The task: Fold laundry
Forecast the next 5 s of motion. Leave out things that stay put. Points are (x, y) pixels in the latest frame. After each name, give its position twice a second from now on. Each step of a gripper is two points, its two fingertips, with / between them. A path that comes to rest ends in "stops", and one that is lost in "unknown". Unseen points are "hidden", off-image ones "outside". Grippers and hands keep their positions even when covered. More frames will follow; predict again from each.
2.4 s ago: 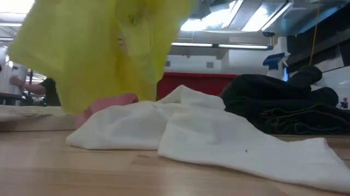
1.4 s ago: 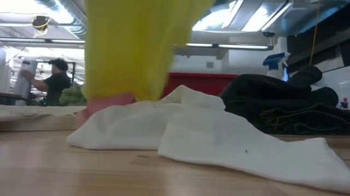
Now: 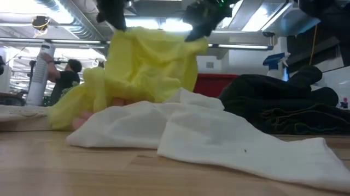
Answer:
yellow t-shirt: (137, 81) (137, 68) (137, 84) (132, 94) (126, 98) (120, 99) (120, 99) (120, 99) (133, 86) (145, 73) (170, 68)
robot's left gripper: (126, 34)/(126, 34) (116, 7)/(116, 7) (131, 40)/(131, 40) (136, 63)/(136, 63) (135, 71)/(137, 71) (133, 49)/(137, 43) (122, 44)/(124, 37) (108, 29)/(110, 24) (108, 29)/(110, 24) (121, 14)/(123, 9) outside
robot's right gripper: (185, 39)/(185, 39) (180, 16)/(180, 16) (184, 45)/(184, 45) (188, 73)/(188, 73) (190, 70)/(190, 72) (193, 49)/(192, 58) (156, 62)/(154, 66) (140, 89)/(140, 91) (135, 101)/(136, 101) (158, 14)/(158, 14) outside

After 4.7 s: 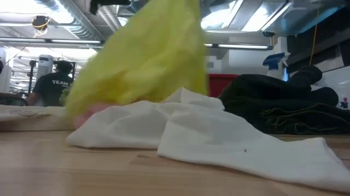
yellow t-shirt: (150, 68) (183, 68) (181, 69) (179, 70) (179, 70) (180, 70) (181, 70) (182, 70) (175, 60) (162, 53) (140, 48)
robot's left gripper: (132, 4)/outside outside (203, 46)/(208, 43) (191, 85)/(197, 82) (154, 35)/(154, 35) (189, 61)/(188, 58) (187, 102)/(182, 103) (193, 108)/(192, 110) (177, 50)/(177, 50) outside outside

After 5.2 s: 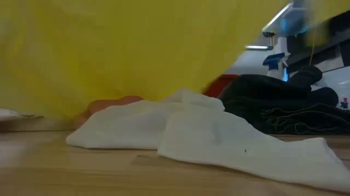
yellow t-shirt: (131, 46) (145, 57) (134, 57) (142, 54) (131, 71) (123, 82) (121, 90) (117, 96) (115, 99) stops
robot's left gripper: outside outside outside outside outside outside (103, 1)/(103, 1) (95, 16)/(98, 18) (82, 8)/(93, 14) (77, 4)/(89, 8) outside
robot's right gripper: outside outside outside outside outside (187, 16)/(187, 16) (180, 51)/(180, 51) (170, 55)/(171, 57) (181, 44)/(181, 53) (180, 22)/(179, 30) (188, 21)/(187, 30)

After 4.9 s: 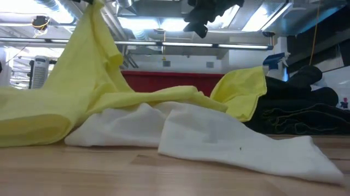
yellow t-shirt: (114, 97) (114, 99) (114, 99) (115, 96) (117, 102) (119, 108) (119, 108) (119, 108) (118, 105) (111, 93) (109, 88)
robot's left gripper: outside/(94, 1) (87, 13)/(99, 9) (88, 12)/(98, 3) (106, 18)/outside (95, 64)/(100, 51) (73, 83)/(65, 71) (106, 62)/(91, 61) (123, 73)/(107, 72) (132, 87)/(126, 89) (120, 21)/(120, 21) outside
robot's right gripper: (185, 19)/(184, 27) (189, 21)/(187, 30) (192, 21)/(190, 31) (189, 16)/(187, 25) (201, 17)/(198, 28) (198, 19)/(195, 28) (172, 54)/(172, 63) (163, 55)/(165, 62) (168, 61)/(170, 68) (169, 61)/(170, 68) (169, 65)/(171, 71)

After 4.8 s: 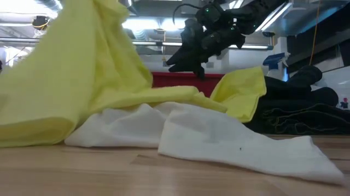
yellow t-shirt: (107, 86) (113, 92) (119, 98) (125, 105) (125, 105) (125, 105) (125, 105) (127, 104) (130, 103) (124, 105) (112, 108)
robot's left gripper: outside (74, 14)/(75, 13) (62, 15)/(66, 8) (97, 10)/(96, 0) (124, 42)/(126, 38) (139, 39)/(140, 34) (140, 42)/(141, 39) (139, 42)/(141, 39) (143, 39)/(145, 35) (146, 38)/(148, 35) (136, 60)/(138, 58)
robot's right gripper: (168, 62)/(170, 68) (172, 66)/(174, 72) (169, 51)/(170, 60) (180, 55)/(181, 63) (184, 73)/(186, 78) (171, 84)/(173, 88) (160, 105)/(163, 108) (171, 112)/(171, 112) (189, 66)/(189, 66) (205, 71)/(205, 71) (214, 74)/(214, 74)

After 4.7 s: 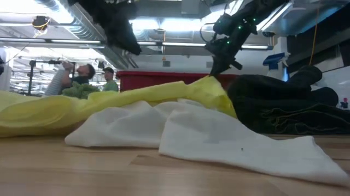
yellow t-shirt: (115, 108) (110, 109) (107, 110) (107, 111) (107, 111) (107, 111) (107, 111) (107, 111) (107, 110) (114, 94) (123, 75)
white sock: (139, 123) (148, 122) stops
robot's left gripper: (139, 54)/(141, 52) (135, 58)/(136, 55) (96, 47)/(93, 45) (64, 42)/(57, 37) (79, 83)/(57, 74) (79, 114)/(71, 116) (82, 62)/(82, 62) (72, 92)/(65, 87) (70, 117)/(69, 117) outside outside
robot's right gripper: (212, 75)/(212, 75) (210, 70)/(210, 71) (193, 40)/(195, 50) (182, 40)/(184, 56) (203, 17)/(206, 33) (219, 7)/(221, 23) (218, 3)/(221, 20) (220, 10)/(223, 25) (223, 12)/(225, 27) outside/(213, 8) outside/(205, 5)

